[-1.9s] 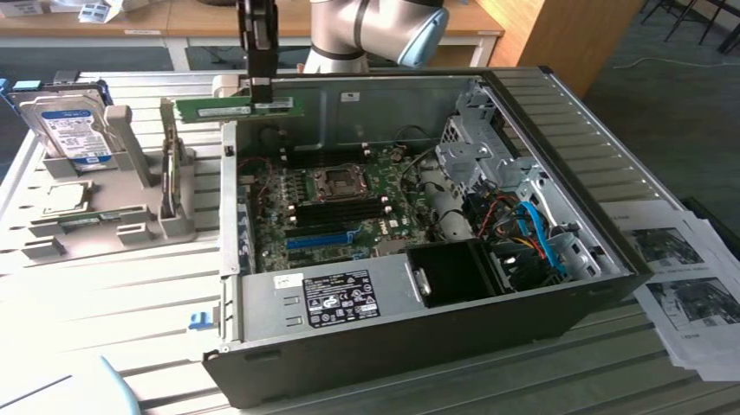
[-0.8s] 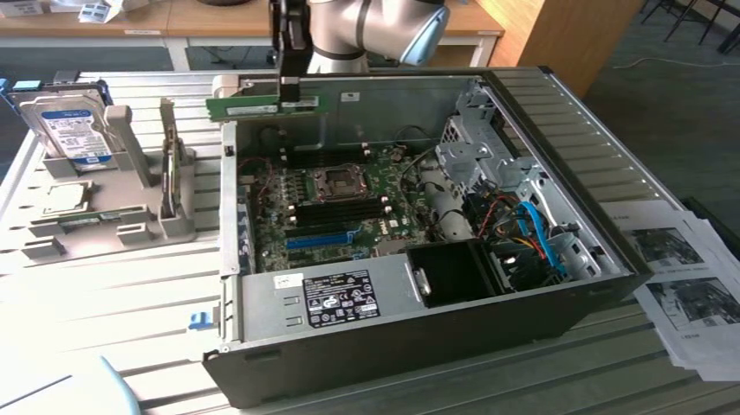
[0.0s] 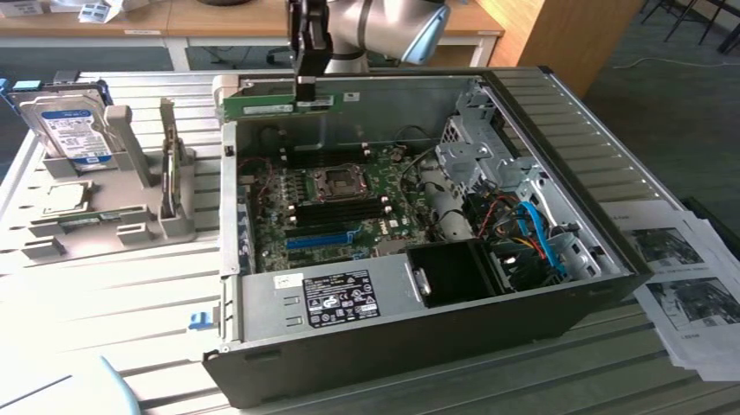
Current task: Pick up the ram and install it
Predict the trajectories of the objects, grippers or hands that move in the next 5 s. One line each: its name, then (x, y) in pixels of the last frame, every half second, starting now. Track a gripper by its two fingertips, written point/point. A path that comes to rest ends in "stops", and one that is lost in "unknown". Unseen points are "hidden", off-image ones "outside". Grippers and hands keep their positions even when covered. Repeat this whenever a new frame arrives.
green RAM stick: (283, 106) (292, 106) (301, 106) (310, 106) (318, 106) (320, 106) (320, 106) (320, 107) (320, 110) (320, 114) (320, 118)
robot gripper: (305, 100)/(305, 96) (314, 100)/(314, 95) (323, 100)/(323, 95) (332, 99)/(332, 95) (340, 99)/(340, 95) (342, 99)/(342, 95) (342, 100)/(342, 95) (342, 100)/(342, 96) (342, 104)/(342, 100) (342, 108)/(342, 104) (342, 112)/(342, 108)

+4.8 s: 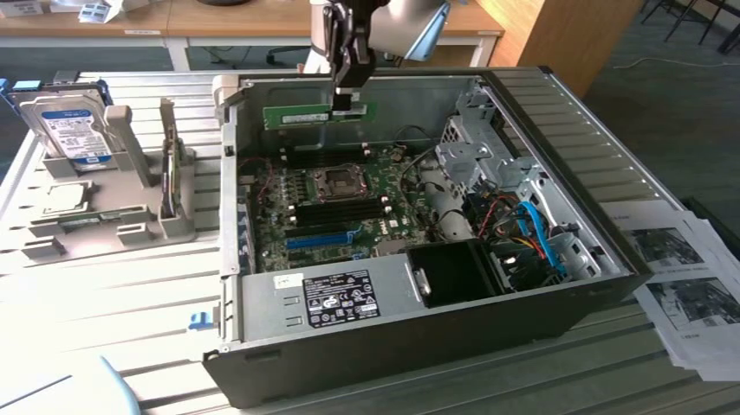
green RAM stick: (320, 116) (320, 120) (320, 123) (320, 126) (320, 129) (320, 132) (320, 136) (321, 139) (323, 145) (326, 147) (329, 147)
robot gripper: (342, 111)/(342, 106) (342, 114)/(342, 110) (341, 118)/(341, 113) (341, 120)/(341, 116) (341, 123)/(341, 119) (340, 127)/(340, 122) (340, 129)/(340, 125) (340, 133)/(340, 128) (343, 139)/(343, 135) (345, 142)/(345, 137) (349, 141)/(349, 137)

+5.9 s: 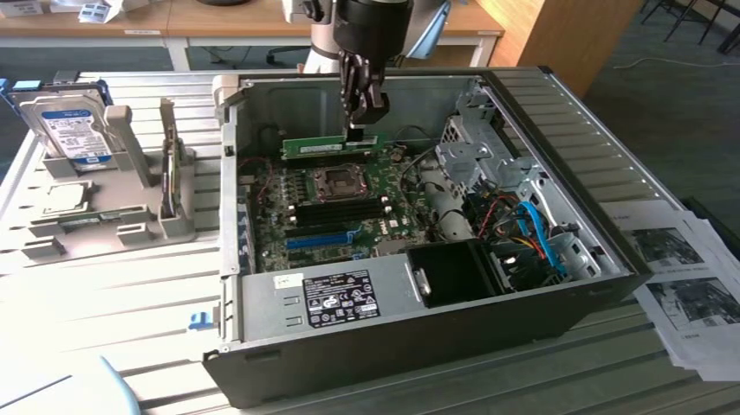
green RAM stick: (334, 146) (334, 148) (333, 150) (333, 154) (333, 158) (333, 163) (333, 166) (332, 170) (332, 174) stops
robot gripper: (355, 141)/(355, 136) (354, 142)/(354, 137) (354, 144)/(354, 140) (354, 148)/(354, 143) (354, 153)/(354, 148) (353, 157)/(353, 152) (353, 160)/(353, 156) (353, 165)/(353, 160) (353, 168)/(353, 164) stops

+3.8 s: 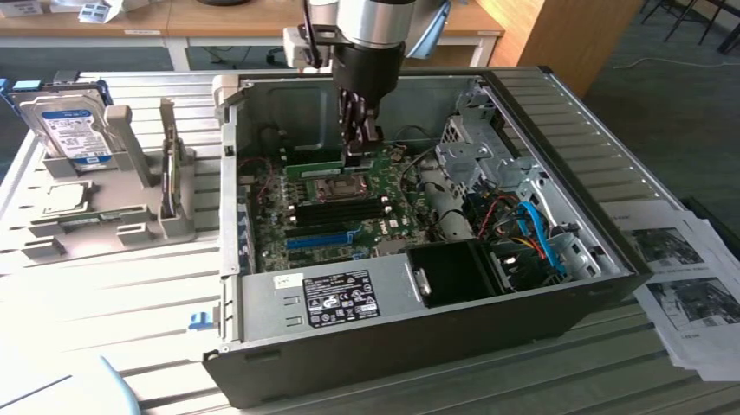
green RAM stick: (332, 173) (332, 175) (331, 178) (331, 180) (331, 183) (331, 185) (332, 187) (332, 189) stops
robot gripper: (353, 167)/(353, 163) (352, 170)/(352, 165) (352, 173)/(352, 168) (352, 175)/(352, 171) (352, 178)/(352, 174) (352, 180)/(352, 176) (352, 182)/(352, 178) (353, 184)/(353, 179) stops

